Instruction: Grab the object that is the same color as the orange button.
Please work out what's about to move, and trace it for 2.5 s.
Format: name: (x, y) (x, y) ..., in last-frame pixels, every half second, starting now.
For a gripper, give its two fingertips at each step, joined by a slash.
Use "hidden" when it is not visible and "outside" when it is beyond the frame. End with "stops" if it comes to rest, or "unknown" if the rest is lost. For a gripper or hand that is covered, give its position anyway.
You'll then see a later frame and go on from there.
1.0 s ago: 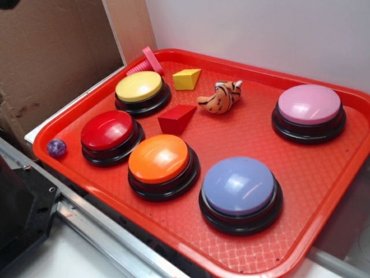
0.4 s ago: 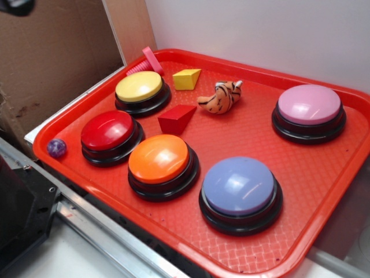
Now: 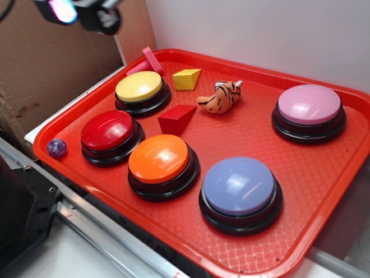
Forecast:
orange striped plush tiger: (221, 97) (221, 97) (220, 97) (219, 97) (209, 79) (177, 31)
robot's right gripper: (76, 28)/(111, 34) (157, 58)/(198, 62) (202, 80)/(241, 87) (211, 100)/(249, 110) (210, 93)/(232, 101) (177, 39)/(198, 44)

